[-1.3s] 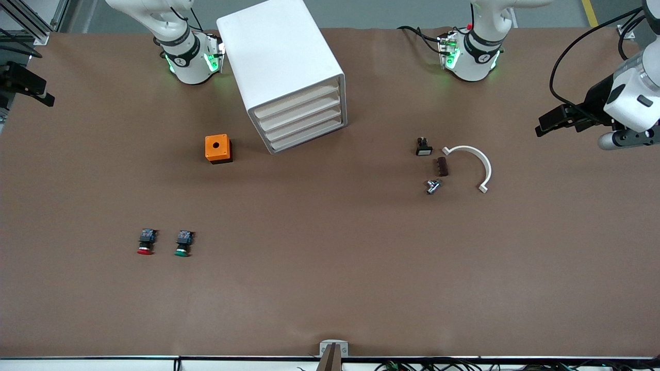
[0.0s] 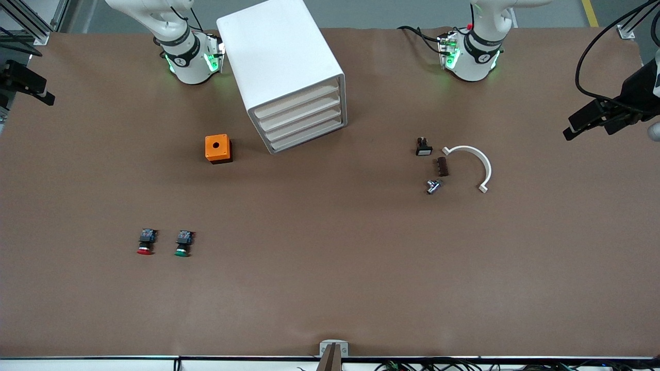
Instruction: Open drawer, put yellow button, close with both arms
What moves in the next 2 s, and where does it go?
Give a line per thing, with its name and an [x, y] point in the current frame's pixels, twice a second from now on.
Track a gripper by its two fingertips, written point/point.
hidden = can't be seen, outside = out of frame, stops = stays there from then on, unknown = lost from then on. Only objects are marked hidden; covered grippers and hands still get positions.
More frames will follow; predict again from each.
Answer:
robot's left gripper: [566, 137]/[604, 132] [567, 142]/[608, 138] [558, 148]/[599, 145] [559, 148]/[599, 145] [566, 145]/[608, 142]

